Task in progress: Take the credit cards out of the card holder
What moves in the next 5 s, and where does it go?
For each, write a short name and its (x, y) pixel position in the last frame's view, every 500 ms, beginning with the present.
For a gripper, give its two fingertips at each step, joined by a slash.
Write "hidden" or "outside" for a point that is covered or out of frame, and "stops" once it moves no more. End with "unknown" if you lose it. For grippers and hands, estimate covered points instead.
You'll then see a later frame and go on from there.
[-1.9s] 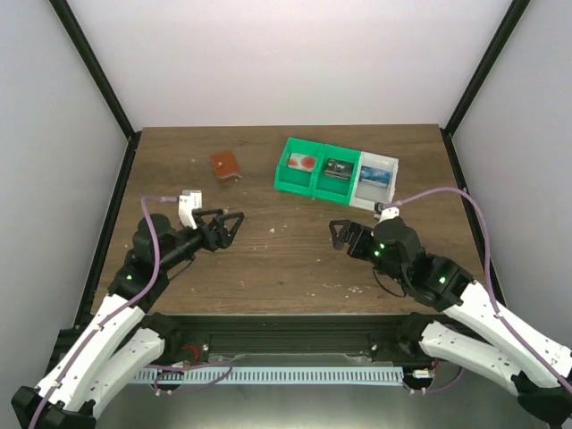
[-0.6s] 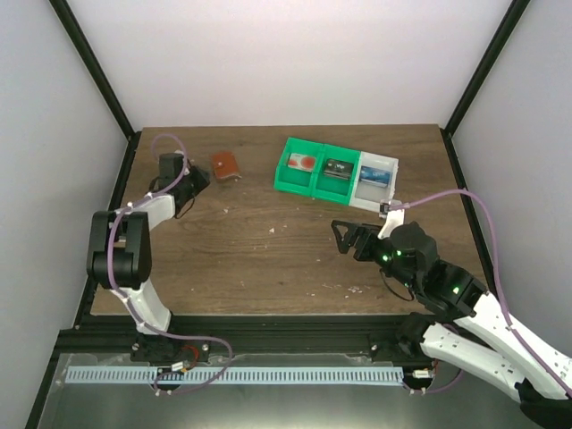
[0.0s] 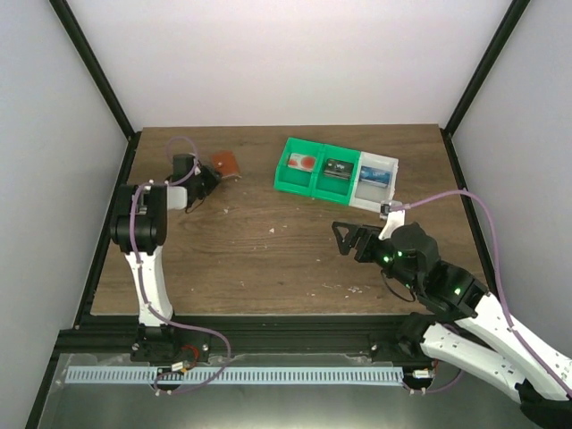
brown leather card holder: (225, 165) (228, 162) (229, 176) (257, 208) (290, 252) (299, 271) stops
robot's left gripper: (214, 175)/(218, 171) (217, 170)/(217, 170) (217, 181)/(217, 181) (249, 214)/(249, 214) (277, 262)/(277, 262) (285, 274)/(292, 271) (285, 265)/(293, 264) (286, 265)/(293, 266) (285, 269)/(292, 270) (289, 259)/(296, 260) (290, 268)/(291, 268)
robot's right gripper: (333, 223)/(362, 225) (337, 224)/(365, 228) (343, 226)/(373, 230) (339, 228)/(370, 231) (324, 239)/(353, 242) (314, 265)/(327, 267) (309, 272)/(319, 277) (307, 274)/(317, 279) (311, 271)/(311, 271) (310, 267)/(315, 269) (308, 271)/(316, 274)

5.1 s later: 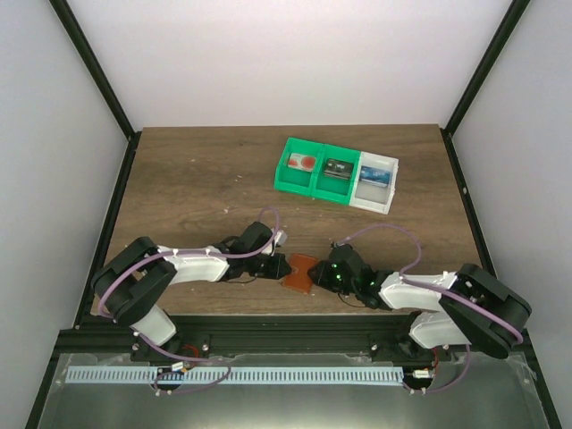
brown leather card holder: (300, 273) (301, 272) (301, 272) (301, 272) (302, 272) (304, 273) (308, 273) (308, 273) (311, 274) (315, 274) (306, 274)
robot's left gripper: (290, 268)/(291, 268) (288, 265)/(294, 266) (291, 268)/(299, 269) (292, 268)/(299, 269) (291, 264)/(291, 264) (287, 264)/(287, 264) (295, 261)/(295, 261) (296, 261)/(296, 261) (293, 261)/(293, 261) (286, 261)/(286, 261) (266, 264)/(267, 264)
robot's right gripper: (308, 271)/(314, 273) (311, 269)/(311, 269) (311, 269)/(311, 269) (311, 269)/(312, 269) (315, 269)/(315, 269) (317, 267)/(327, 270) (307, 264)/(324, 269) (303, 263)/(322, 266) (320, 268)/(335, 271) (332, 271)/(335, 271) (324, 269)/(325, 269)

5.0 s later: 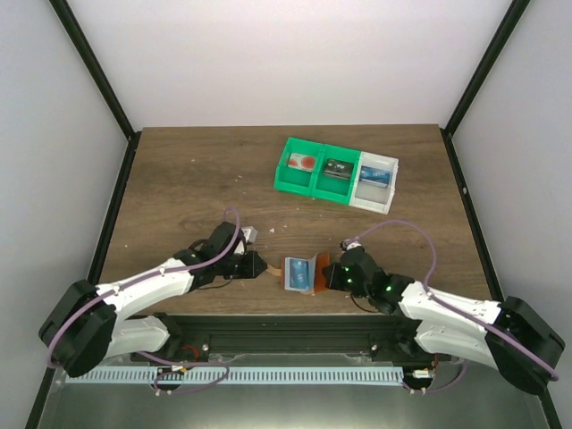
robot's left gripper: (264, 264)/(267, 264) (272, 260)/(279, 259) (291, 260)/(295, 260) (311, 258)/(315, 258) (301, 253)/(304, 253) (283, 262)/(286, 262) (290, 261)/(292, 261) (312, 256)/(313, 255) (307, 250)/(309, 250) (280, 270)/(283, 270) (279, 271)/(279, 271)
robot's right gripper: (324, 269)/(324, 269) (317, 268)/(318, 268) (317, 266)/(318, 266) (309, 259)/(316, 259) (300, 270)/(304, 271) (309, 274)/(313, 275) (298, 260)/(303, 261) (294, 262)/(298, 262) (300, 273)/(304, 273) (305, 276)/(310, 276) (303, 269)/(307, 270)

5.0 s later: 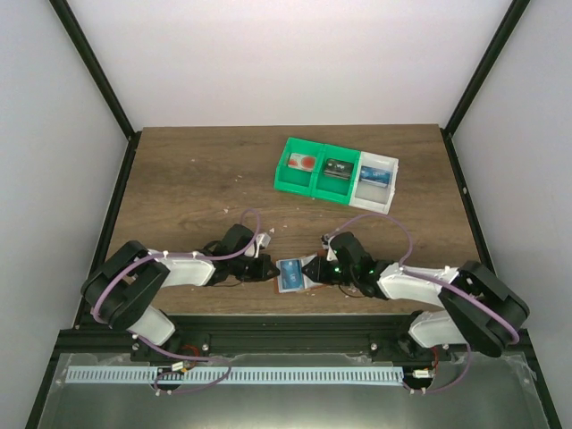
blue credit card: (291, 274) (291, 274) (292, 273) (294, 273) (297, 273) (301, 273) (314, 267) (320, 258) (308, 266) (299, 273) (299, 273)
robot's left gripper: (279, 271)/(279, 271) (279, 268)/(279, 268) (283, 270)/(283, 270) (285, 271)/(285, 271) (287, 270)/(287, 270) (287, 270)/(287, 270) (287, 270)/(287, 270) (284, 268)/(289, 268) (283, 252)/(292, 254) (289, 262)/(292, 265) (292, 264)/(292, 264)
robot's right gripper: (303, 269)/(307, 269) (298, 272)/(301, 272) (300, 274)/(301, 274) (304, 274)/(304, 274) (307, 274)/(309, 275) (306, 274)/(306, 274) (319, 270)/(319, 270) (326, 261)/(326, 261) (315, 270)/(315, 270) (306, 276)/(306, 276) (307, 270)/(311, 267)

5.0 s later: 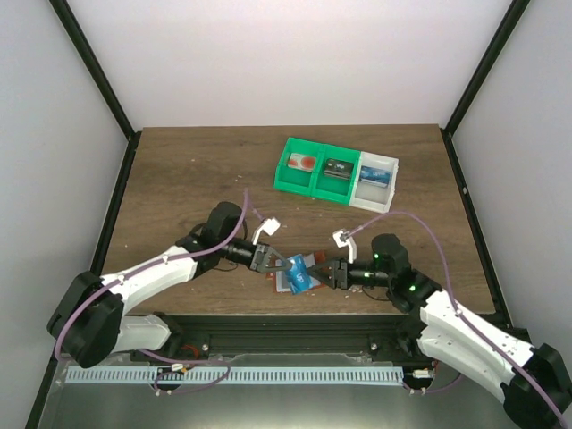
blue credit card: (299, 273) (295, 235) (278, 223) (280, 220) (281, 219) (289, 224) (322, 206) (357, 190) (371, 180) (374, 173) (374, 171)
robot's left gripper: (292, 264)/(292, 264) (285, 229)/(285, 229) (266, 220)/(266, 220) (269, 217)/(269, 217) (268, 218)/(268, 218) (264, 222)/(274, 217) (248, 208)/(272, 216) (242, 218)/(267, 231) (238, 217)/(263, 232) (233, 216)/(260, 231) (231, 216)/(258, 232)
robot's right gripper: (307, 269)/(312, 267) (312, 250)/(319, 253) (299, 239)/(303, 242) (285, 233)/(287, 234) (287, 230)/(287, 230) (297, 234)/(297, 234) (329, 208)/(329, 208) (362, 195)/(362, 195) (380, 179)/(380, 179) (378, 177)/(378, 177) (375, 174)/(375, 174)

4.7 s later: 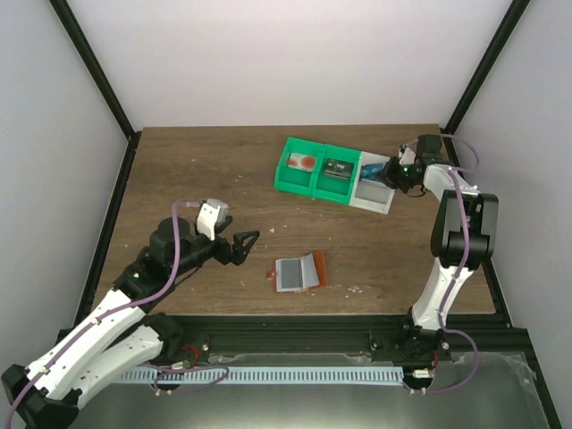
robot's left gripper: (232, 216)/(258, 231) (231, 216)/(258, 232) (229, 216)/(257, 232) (230, 217)/(258, 232) (236, 221)/(265, 231) (264, 240)/(282, 244) (271, 259)/(285, 258) (271, 264)/(284, 261) (271, 265)/(285, 262) (274, 265)/(287, 261) (276, 267)/(289, 263)
robot's right gripper: (376, 174)/(376, 174) (376, 171)/(377, 172) (379, 165)/(383, 169) (381, 158)/(389, 166) (356, 191)/(366, 198) (332, 231)/(342, 236) (298, 256)/(308, 258) (295, 269)/(303, 270) (298, 272)/(301, 273) (297, 275)/(297, 275) (294, 276)/(294, 276)

